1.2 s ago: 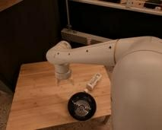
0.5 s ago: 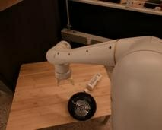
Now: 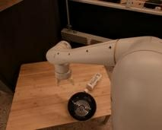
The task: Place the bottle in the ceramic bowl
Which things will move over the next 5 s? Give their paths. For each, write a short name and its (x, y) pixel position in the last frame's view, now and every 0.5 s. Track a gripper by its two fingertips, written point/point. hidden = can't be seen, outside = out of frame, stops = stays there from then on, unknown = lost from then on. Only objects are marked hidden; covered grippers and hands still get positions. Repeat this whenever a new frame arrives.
robot's right gripper: (57, 84)/(73, 82) (57, 84)/(73, 82) (57, 84)/(73, 82) (63, 81)/(79, 82) (82, 77)/(96, 82) (94, 77)/(106, 86) (95, 77)/(107, 86) (90, 76)/(101, 84) (87, 77)/(98, 84) (85, 79)/(97, 85) (83, 81)/(95, 86)

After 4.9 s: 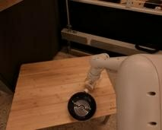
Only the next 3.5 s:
clear plastic bottle with white cap: (93, 82) (89, 83) (86, 82) (86, 77) (86, 79) (89, 89) (90, 95) (91, 99)
robot's right gripper: (84, 80)/(95, 86) (84, 84)/(90, 86) (84, 85)/(85, 85) (85, 80)/(86, 80) (87, 82)/(88, 82) (89, 94)/(92, 93) (87, 106)/(99, 98) (85, 105)/(100, 97)

